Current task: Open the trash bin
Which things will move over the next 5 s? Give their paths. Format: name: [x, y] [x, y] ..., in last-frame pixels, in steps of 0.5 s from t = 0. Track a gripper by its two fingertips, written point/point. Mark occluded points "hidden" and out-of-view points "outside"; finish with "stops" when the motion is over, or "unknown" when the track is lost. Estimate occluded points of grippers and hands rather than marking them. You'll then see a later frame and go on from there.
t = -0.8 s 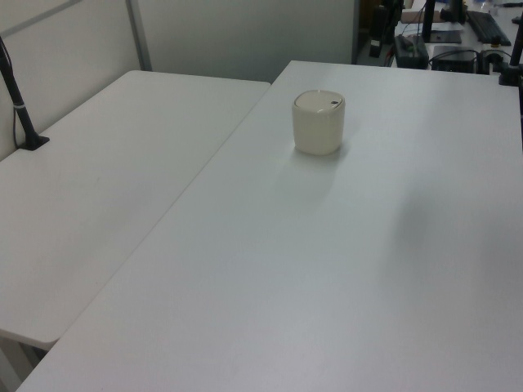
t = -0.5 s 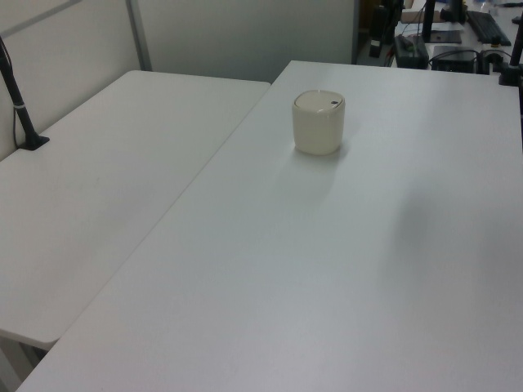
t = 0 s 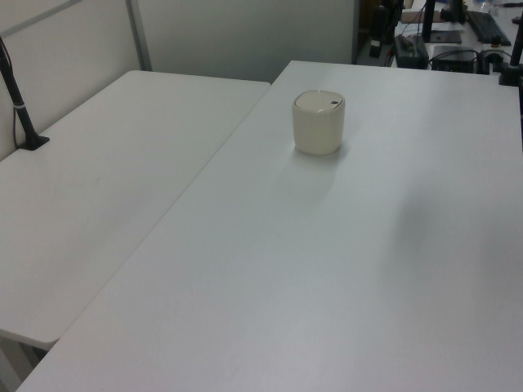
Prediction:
cream trash bin lid: [318, 100] [318, 100] [318, 100] [318, 100] [318, 100] [318, 100] [318, 100] [318, 100] [318, 100] [310, 90] [303, 79]
gripper: [386, 44]/[374, 57] [386, 45]/[375, 57] [386, 45]/[375, 57] [387, 45]/[375, 57] [384, 46]/[378, 59] [360, 50]/[353, 62] [332, 66]/[332, 66] [328, 90]/[328, 90] [329, 100]/[329, 100] [329, 95]/[329, 95] [345, 64]/[344, 65]

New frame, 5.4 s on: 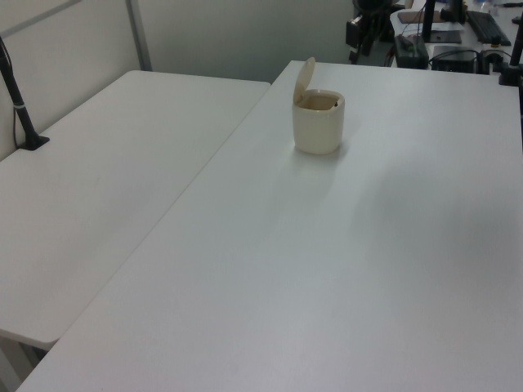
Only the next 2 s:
gripper: [364, 55]/[354, 61] [386, 47]/[366, 60] [384, 52]/[372, 67] stops

